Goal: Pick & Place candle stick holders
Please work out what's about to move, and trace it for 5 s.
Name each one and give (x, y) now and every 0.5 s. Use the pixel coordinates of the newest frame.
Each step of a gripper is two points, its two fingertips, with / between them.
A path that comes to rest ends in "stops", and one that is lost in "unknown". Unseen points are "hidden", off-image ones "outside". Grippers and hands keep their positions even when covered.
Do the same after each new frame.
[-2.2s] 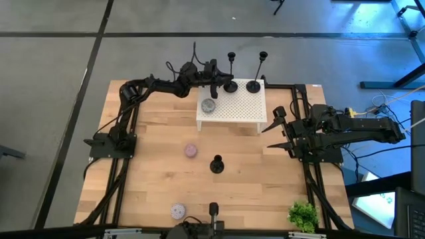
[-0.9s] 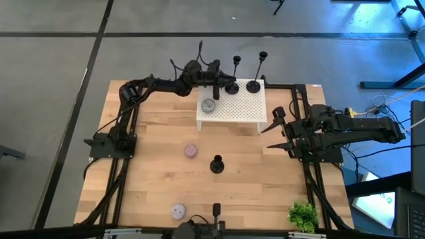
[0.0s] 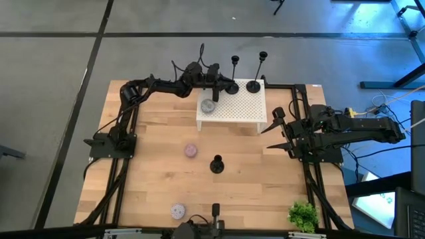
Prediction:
robot's left gripper: (235, 82)/(235, 83) (235, 80)/(235, 84) (236, 76)/(236, 81) (233, 72)/(234, 77) (232, 72)/(233, 77) (227, 69)/(228, 74) (221, 94)/(220, 100) (213, 144)/(211, 150) (196, 159)/(195, 166) (182, 156)/(183, 162) (185, 147)/(186, 153)

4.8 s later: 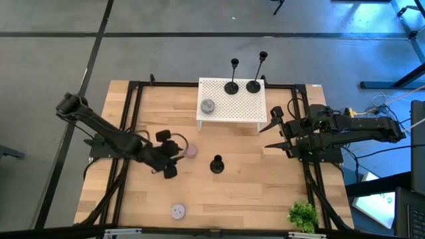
robot's left gripper: (183, 150)/(184, 156) (185, 136)/(187, 142) (186, 142)/(186, 148) (184, 136)/(186, 141) (185, 136)/(186, 142) (185, 135)/(187, 148) (184, 135)/(188, 149) (190, 141)/(193, 156) (196, 146)/(199, 161) stops

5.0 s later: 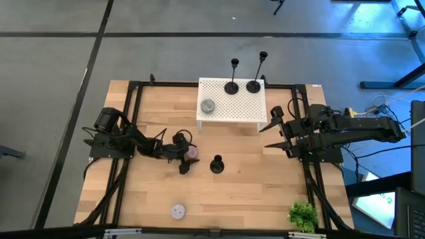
pink round candle tin: (191, 153) (189, 155) (188, 148) (198, 130) (210, 107) (229, 104) (233, 103) stops
robot's left gripper: (195, 149)/(198, 162) (195, 150)/(197, 161) (194, 145)/(195, 157) (206, 123)/(207, 136) (219, 103)/(220, 116) (238, 101)/(238, 114) (236, 93)/(243, 103) (236, 97)/(244, 107) stops

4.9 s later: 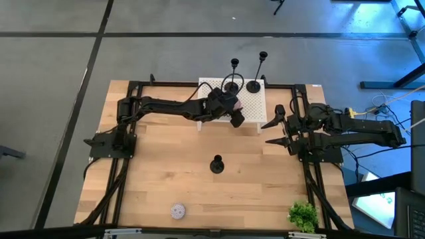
robot's left gripper: (234, 98)/(242, 108) (234, 98)/(242, 108) (233, 95)/(241, 106) (233, 92)/(242, 103) (237, 91)/(244, 105) (234, 135)/(231, 153) (212, 162)/(208, 180) (186, 145)/(190, 163) (181, 143)/(182, 161) stops
robot's right gripper: (265, 142)/(261, 129) (265, 142)/(261, 129) (265, 142)/(261, 129) (265, 142)/(261, 129) (265, 142)/(261, 129) (264, 145)/(259, 131) (252, 157)/(246, 145) (237, 171)/(235, 160) (223, 169)/(225, 157) (218, 167)/(220, 156) (214, 169)/(216, 158)

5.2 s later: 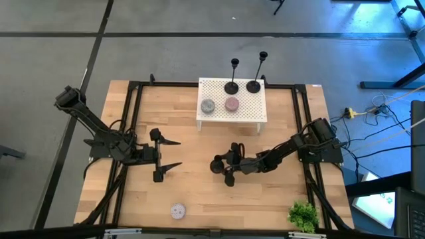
short black candlestick holder: (217, 165) (217, 163) (214, 163) (210, 167) (207, 170) (206, 171) (206, 170) (206, 169) (206, 168) (206, 167) (207, 164)
robot's left gripper: (181, 144)/(182, 163) (181, 144)/(182, 163) (185, 148)/(186, 166) (192, 144)/(193, 161) (202, 154)/(198, 171) (207, 160)/(204, 172) (210, 160)/(207, 169) (208, 166)/(208, 168) (208, 166)/(208, 166) (208, 165)/(208, 165) (209, 161)/(209, 162)
robot's right gripper: (214, 167)/(216, 157) (216, 163)/(217, 161) (213, 164)/(213, 164) (209, 168)/(210, 167) (205, 170)/(205, 169) (205, 170)/(205, 169) (205, 169)/(205, 168) (205, 169)/(205, 168) (205, 169)/(206, 167) (205, 178)/(205, 171) (205, 169)/(206, 162)

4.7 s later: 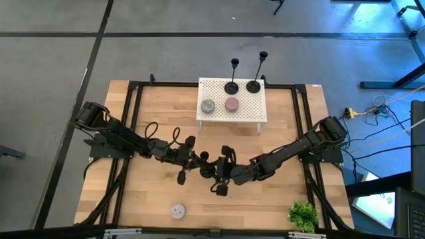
short black candlestick holder: (207, 166) (207, 163) (207, 162) (211, 159) (207, 150) (203, 139) (203, 110) (208, 78) (209, 72) stops
robot's left gripper: (209, 164)/(208, 164) (209, 160)/(209, 161) (208, 160)/(208, 160) (212, 156)/(212, 157) (211, 146)/(211, 147) (203, 140)/(203, 141) (204, 106)/(204, 106) (209, 77)/(209, 77) (210, 67)/(210, 67) (211, 68)/(211, 68) (211, 71)/(211, 71)
robot's right gripper: (205, 173)/(206, 165) (207, 168)/(208, 161) (217, 168)/(217, 161) (218, 170)/(218, 163) (219, 172)/(219, 165) (219, 173)/(219, 166) (218, 171)/(217, 164) (215, 155)/(214, 148) (224, 144)/(223, 138) (222, 150)/(221, 144) (224, 154)/(224, 146)

